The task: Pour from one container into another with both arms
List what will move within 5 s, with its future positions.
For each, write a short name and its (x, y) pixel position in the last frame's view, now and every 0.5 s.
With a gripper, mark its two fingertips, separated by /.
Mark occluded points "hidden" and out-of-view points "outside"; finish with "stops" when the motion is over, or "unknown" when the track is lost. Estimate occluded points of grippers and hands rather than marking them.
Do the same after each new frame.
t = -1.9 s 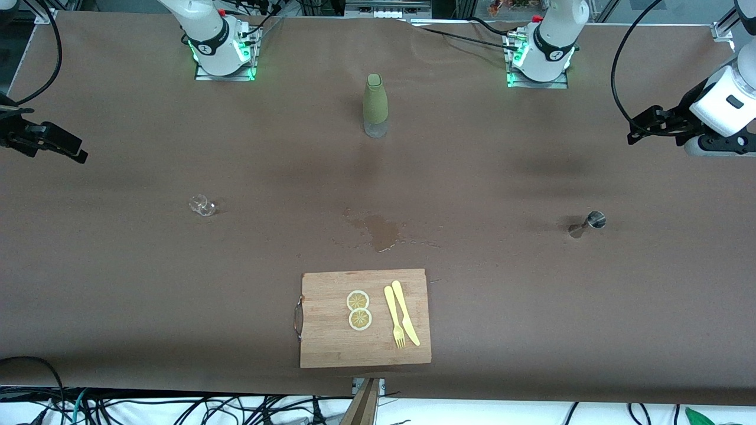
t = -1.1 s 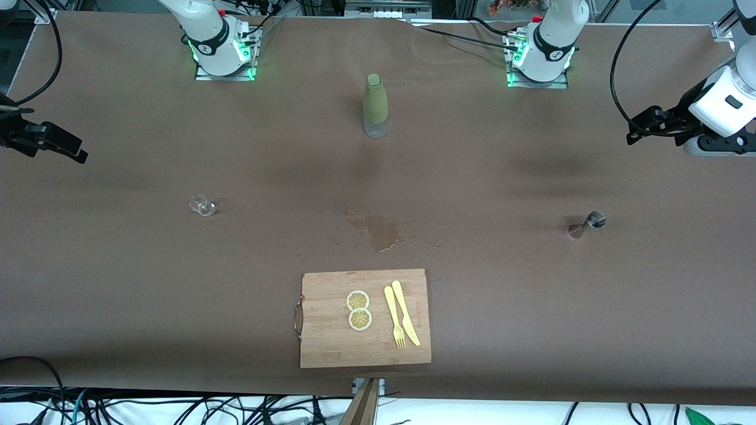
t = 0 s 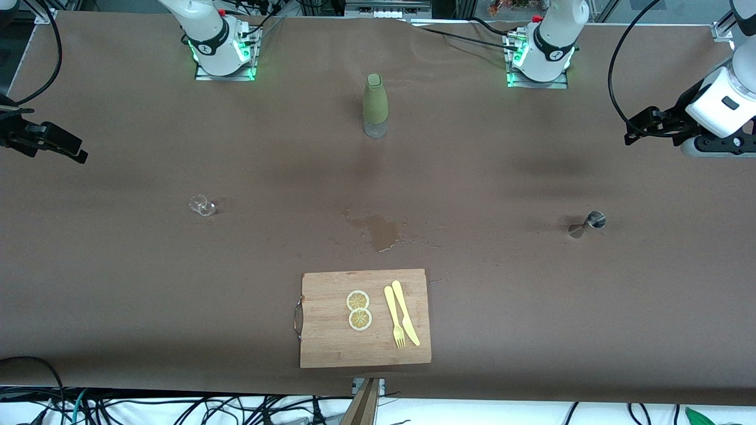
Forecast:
robot's left gripper: (628, 140)/(672, 140) (642, 141)/(687, 145) (660, 139)/(701, 152) (667, 150)/(700, 173) (666, 163)/(692, 192) (653, 179)/(672, 210) (638, 181)/(653, 213) (605, 191)/(614, 223) (597, 194)/(605, 227) (601, 203)/(611, 235) (596, 208)/(607, 238)
robot's right gripper: (36, 153)/(82, 159) (36, 153)/(82, 159) (43, 151)/(88, 157) (55, 163)/(100, 152) (65, 183)/(97, 156) (94, 203)/(107, 170) (134, 215)/(138, 181) (159, 218)/(162, 186) (180, 222)/(183, 192) (191, 221)/(193, 191) (200, 221)/(201, 192)

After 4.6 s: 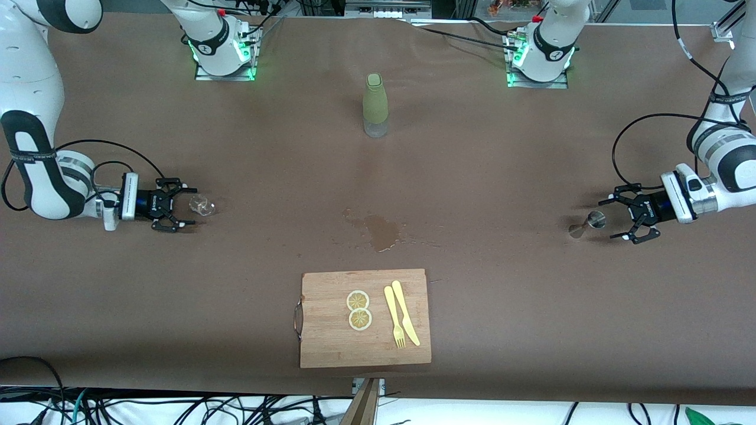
small clear glass cup: (203, 205) (203, 205) (203, 205) (203, 206) (203, 211) (205, 217) (209, 224) (230, 227) (265, 228) (299, 229) (321, 225)
metal jigger: (587, 224) (587, 224) (587, 224) (587, 224) (586, 224) (579, 224) (554, 227) (512, 226) (470, 220) (429, 213) (410, 213)
robot's left gripper: (599, 207)/(610, 237) (594, 208)/(606, 237) (585, 209)/(596, 238) (574, 210)/(585, 240) (566, 221)/(571, 237) (566, 230)/(567, 233) (541, 234)/(542, 237) (493, 234)/(493, 238) (439, 224)/(439, 227) (412, 214)/(412, 217) (392, 216)/(392, 219)
robot's right gripper: (194, 221)/(196, 191) (203, 222)/(204, 193) (206, 222)/(207, 197) (205, 223)/(206, 199) (207, 218)/(208, 203) (207, 224)/(207, 209) (214, 232)/(213, 215) (232, 239)/(230, 221) (265, 240)/(264, 221) (300, 236)/(303, 218) (331, 230)/(337, 213)

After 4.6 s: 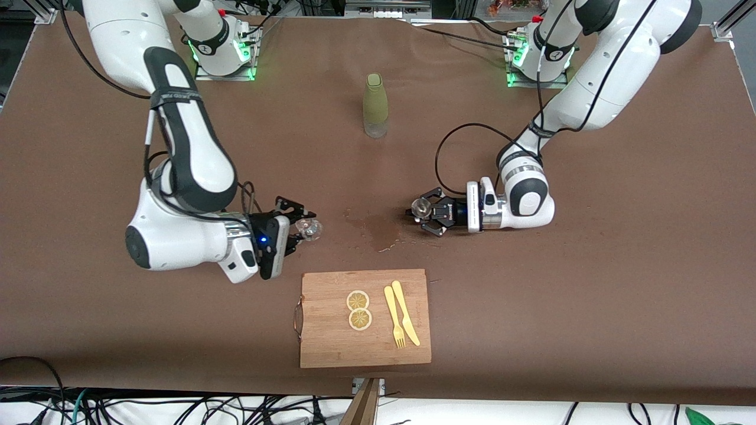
small clear glass cup: (310, 229) (326, 224) (342, 218) (358, 213) (366, 207) (373, 201) (378, 198) (377, 200) (377, 201) (379, 202) (377, 207)
metal jigger: (417, 211) (407, 214) (397, 218) (387, 221) (385, 224) (383, 227) stops
robot's left gripper: (404, 212)/(404, 215) (387, 214)/(387, 217) (376, 221)/(376, 224) (375, 223)/(375, 226) (371, 226)/(372, 229) (371, 230)/(371, 233) (368, 230)/(368, 233) stops
robot's right gripper: (309, 234)/(313, 216) (336, 229)/(342, 212) (351, 219)/(360, 203) (353, 215)/(363, 200) (364, 206)/(374, 192) (365, 202)/(376, 189) (371, 198)/(383, 185) (370, 199)/(382, 187) (372, 196)/(384, 185) (373, 198)/(385, 188) (372, 203)/(384, 193)

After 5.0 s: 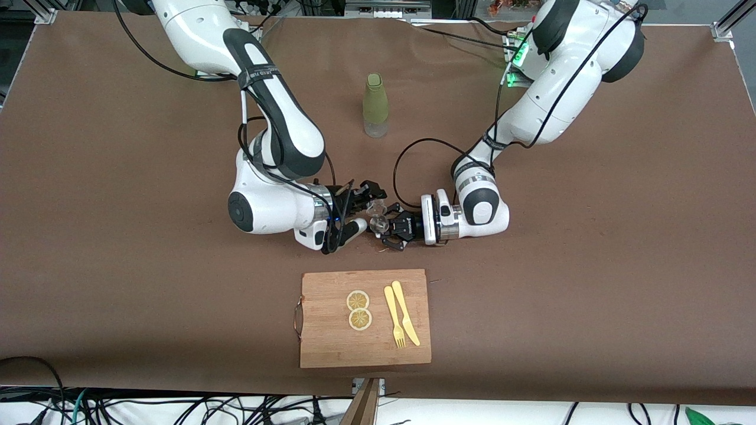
small clear glass cup: (377, 208) (378, 211) (379, 214) (376, 214) (360, 207) (321, 199) (278, 202) (234, 205) (202, 206) (195, 209) (194, 219)
metal jigger: (379, 227) (379, 227) (379, 227) (379, 227) (379, 229) (401, 234) (454, 238) (508, 242) (557, 241) (580, 233) (574, 229)
robot's left gripper: (365, 229)/(365, 232) (363, 228)/(364, 231) (363, 228)/(363, 231) (363, 229)/(363, 232) (363, 229)/(363, 233) (381, 247)/(381, 250) (421, 269)/(422, 272) (478, 259)/(478, 262) (545, 242)/(545, 245) (559, 233)/(559, 236) (556, 230)/(557, 233)
robot's right gripper: (371, 204)/(384, 195) (372, 209)/(384, 200) (376, 208)/(388, 199) (373, 209)/(386, 201) (357, 204)/(369, 193) (313, 203)/(321, 188) (258, 210)/(262, 193) (213, 215)/(215, 198) (205, 215)/(206, 199) (201, 216)/(202, 200) (199, 230)/(201, 214)

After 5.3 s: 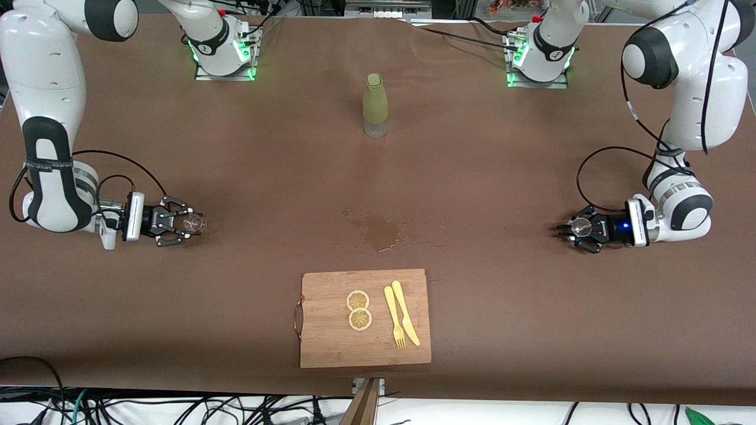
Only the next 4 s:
robot's left gripper: (557, 229)/(558, 235) (558, 226)/(559, 237) (565, 217)/(569, 244) (579, 213)/(585, 245) (618, 201)/(623, 235) (667, 194)/(680, 229) (674, 175)/(698, 201) (650, 163)/(688, 169) (648, 125)/(695, 123)
robot's right gripper: (199, 233)/(201, 216) (182, 236)/(186, 206) (145, 225)/(150, 194) (111, 211)/(127, 180) (131, 202)/(159, 175) (132, 176)/(171, 162) (87, 146)/(132, 139) (43, 114)/(91, 117) (41, 128)/(89, 133)

